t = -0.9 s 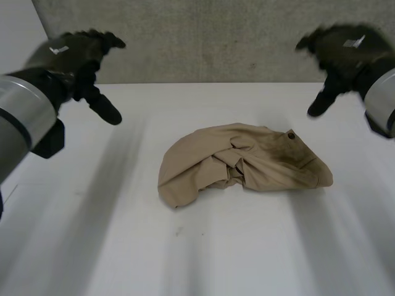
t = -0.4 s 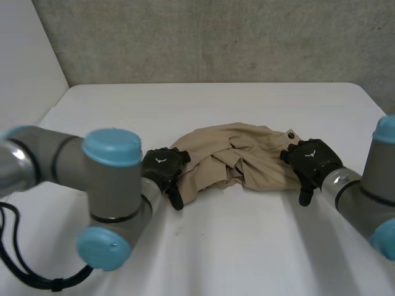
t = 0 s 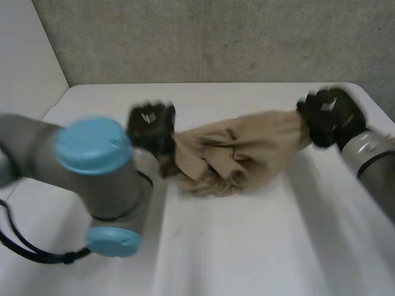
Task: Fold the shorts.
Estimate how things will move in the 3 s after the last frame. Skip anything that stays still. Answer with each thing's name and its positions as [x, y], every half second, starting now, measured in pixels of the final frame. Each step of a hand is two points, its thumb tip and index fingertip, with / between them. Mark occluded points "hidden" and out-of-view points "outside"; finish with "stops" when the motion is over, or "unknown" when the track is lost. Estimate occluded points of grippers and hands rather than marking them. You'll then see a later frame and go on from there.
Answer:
khaki shorts: [233, 152] [167, 187] [173, 201] [171, 205] [176, 183] [193, 125] [210, 67]
left black-gloved robot hand: [169, 152]/[172, 137] [125, 117]/[129, 86] [99, 158]/[103, 97] [107, 231]/[119, 173] [112, 274]/[129, 218] outside outside
right black-gloved robot hand: [315, 141]/[304, 120] [249, 139]/[242, 127] [262, 190]/[227, 142] [260, 209]/[237, 179] [258, 220]/[243, 201] outside outside

